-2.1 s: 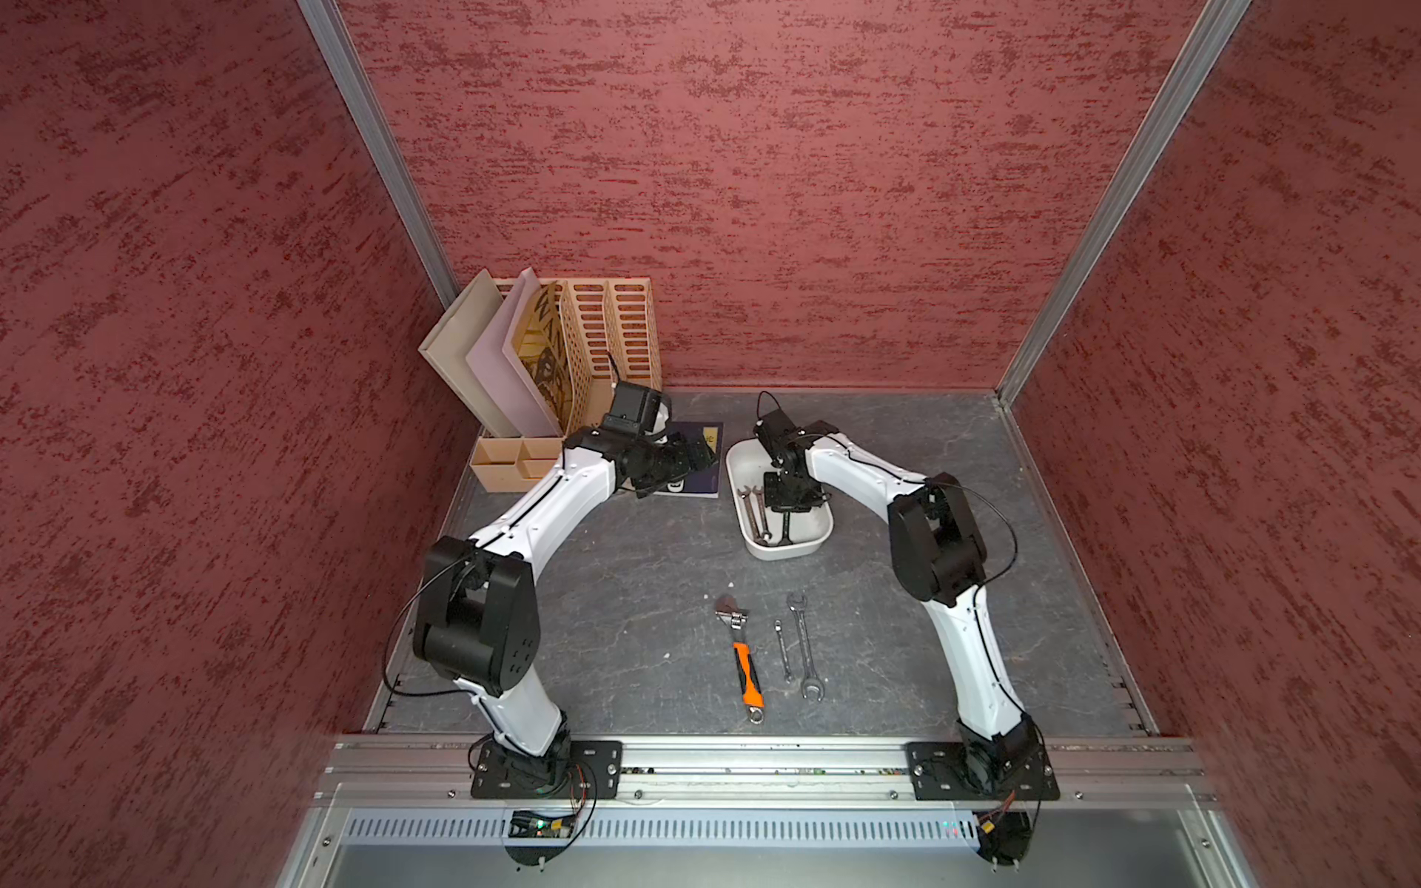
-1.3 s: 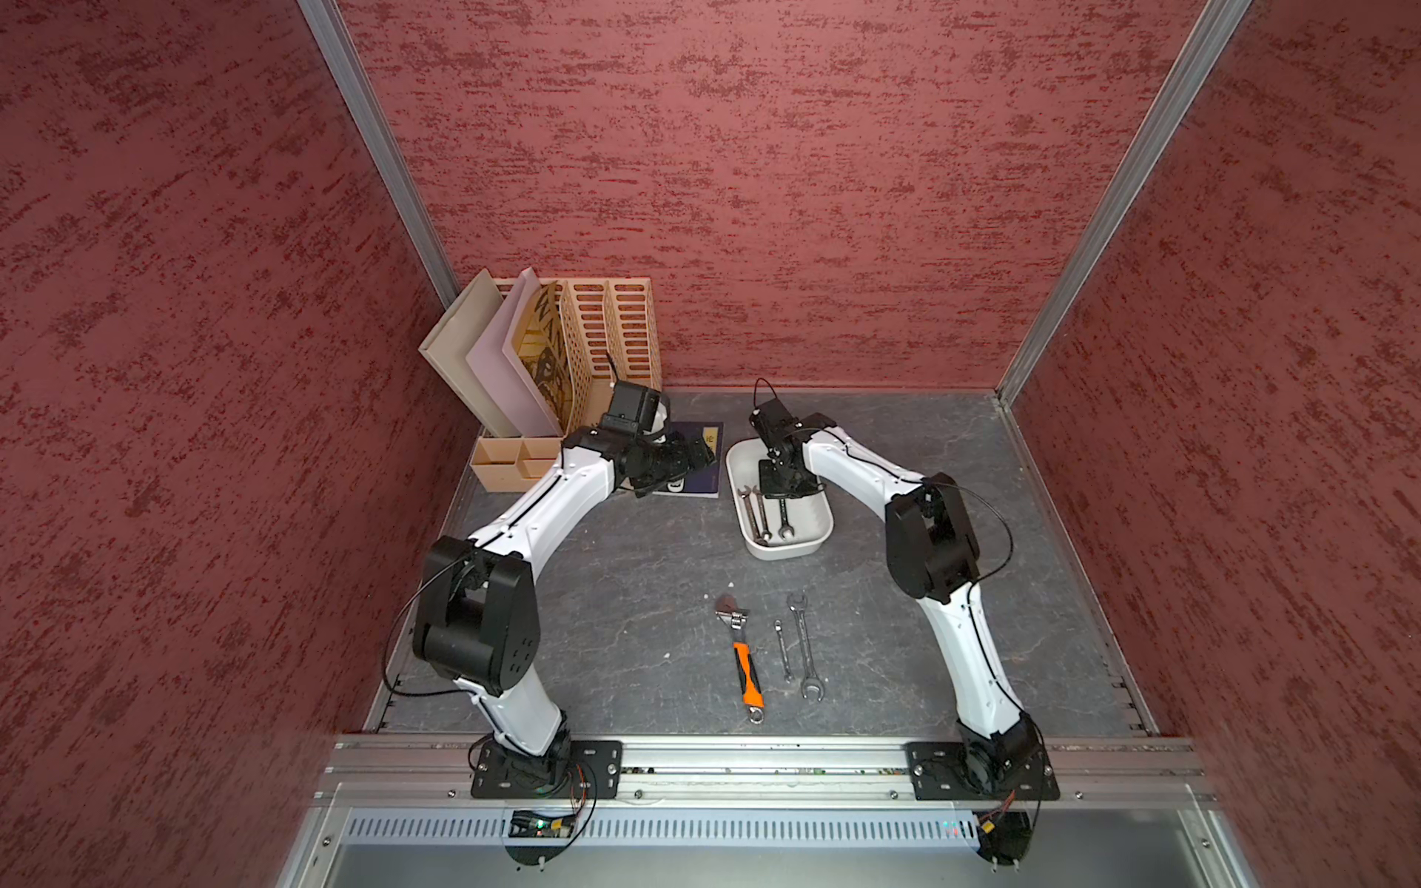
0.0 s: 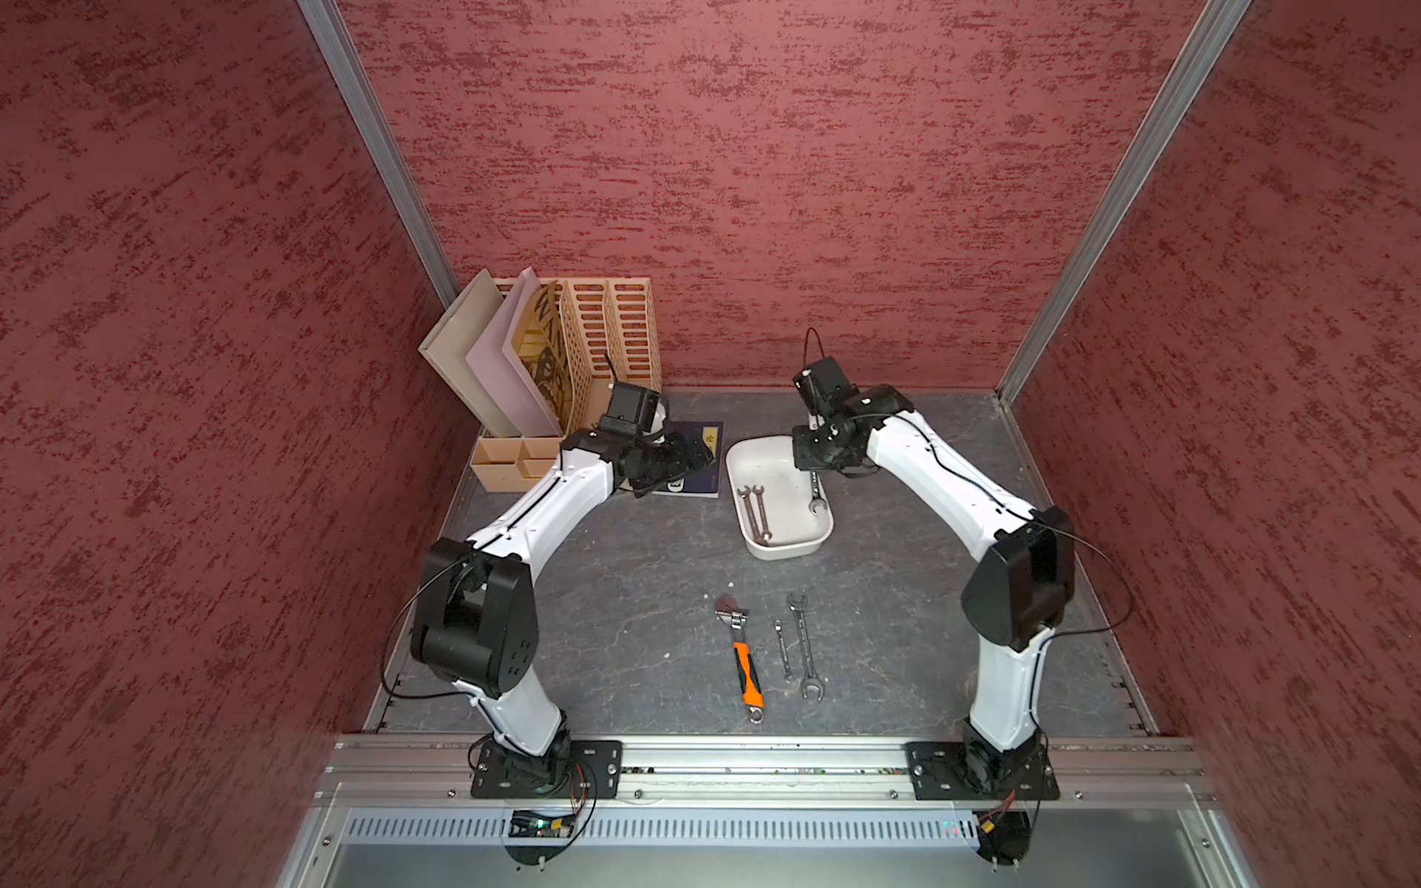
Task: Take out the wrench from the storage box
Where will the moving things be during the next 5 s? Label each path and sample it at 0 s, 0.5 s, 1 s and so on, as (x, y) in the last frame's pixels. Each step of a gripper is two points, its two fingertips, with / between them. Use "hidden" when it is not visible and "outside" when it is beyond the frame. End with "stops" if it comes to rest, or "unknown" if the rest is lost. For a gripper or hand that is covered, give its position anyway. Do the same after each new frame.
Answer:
medium silver wrench: (815, 475) (857, 593) (839, 641) stops
small silver wrench: (764, 513) (764, 513) (764, 513) (764, 513) (764, 513) (764, 513) (764, 513) (768, 511) (777, 506) (782, 486) (817, 488)
robot's right gripper: (809, 458)/(817, 458) (844, 570)/(855, 569) (828, 623)/(839, 622) (821, 614)/(840, 613) (750, 509)/(767, 506) (752, 506)/(767, 503) (758, 512)/(770, 508) (765, 508)/(771, 506) (772, 504)/(778, 503) (777, 481)/(783, 479) (810, 482)/(817, 481)

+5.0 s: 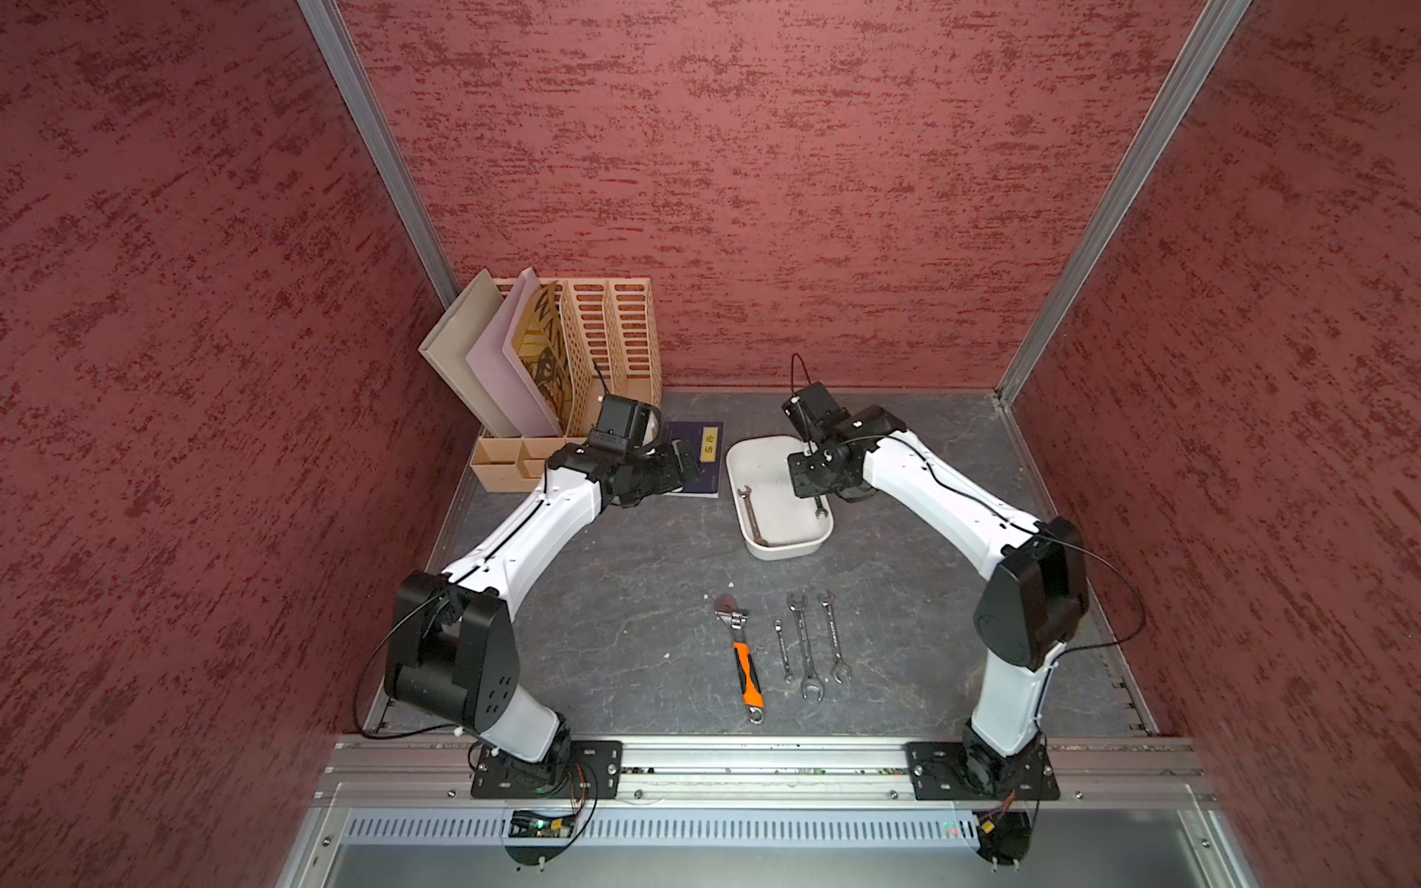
small silver wrench: (817, 488) (875, 586) (864, 621) (859, 635) stops
robot's right gripper: (810, 482)/(817, 481) (866, 579)/(873, 578) (855, 631)/(863, 631) (850, 626)/(871, 625) (772, 525)/(792, 523) (738, 514)/(755, 511) (747, 514)/(765, 510) (738, 509)/(756, 504) (750, 508)/(763, 504) (757, 507)/(773, 502) (757, 503)/(776, 502)

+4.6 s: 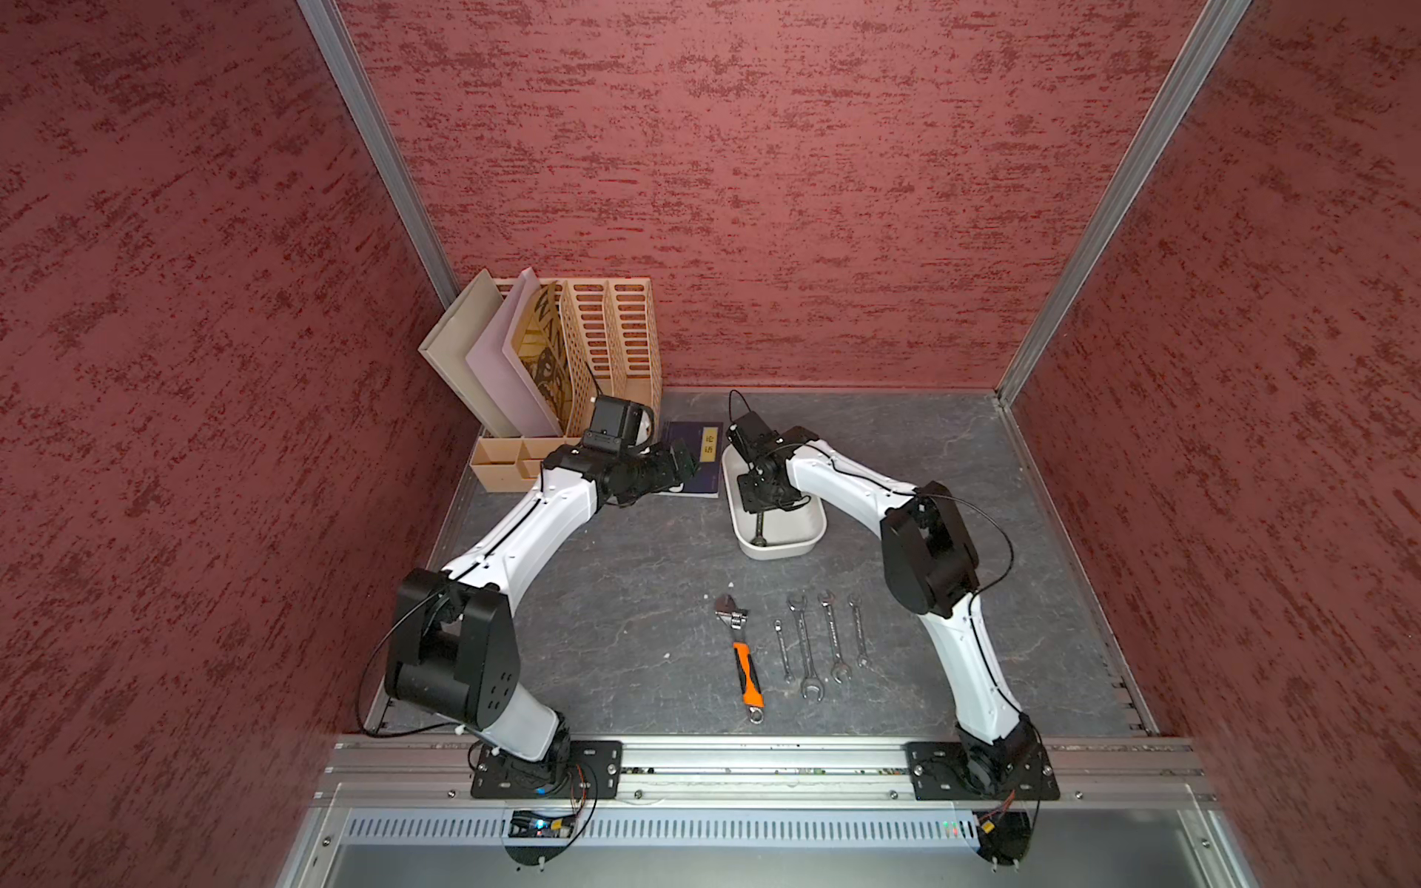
silver open-end wrench: (762, 515) (762, 515) (762, 515) (762, 515) (764, 515) (769, 506) (775, 495) (784, 486) (786, 573) (778, 642) (768, 650)
robot's left gripper: (650, 484)/(696, 465) (652, 489)/(697, 468) (653, 489)/(698, 468) (653, 489)/(698, 468) (652, 489)/(697, 468) (652, 489)/(696, 468) (651, 490)/(696, 469) (651, 489)/(696, 468) (643, 490)/(689, 469) (634, 513)/(682, 492) (634, 516)/(682, 495)
robot's right gripper: (756, 503)/(774, 500) (757, 503)/(775, 502) (754, 504)/(770, 503) (758, 506)/(767, 506) (761, 504)/(768, 504) (768, 498)/(775, 498) (768, 478)/(776, 477) (775, 469)/(783, 468) (777, 554)/(787, 552) (763, 616)/(773, 615) (762, 637)/(772, 635)

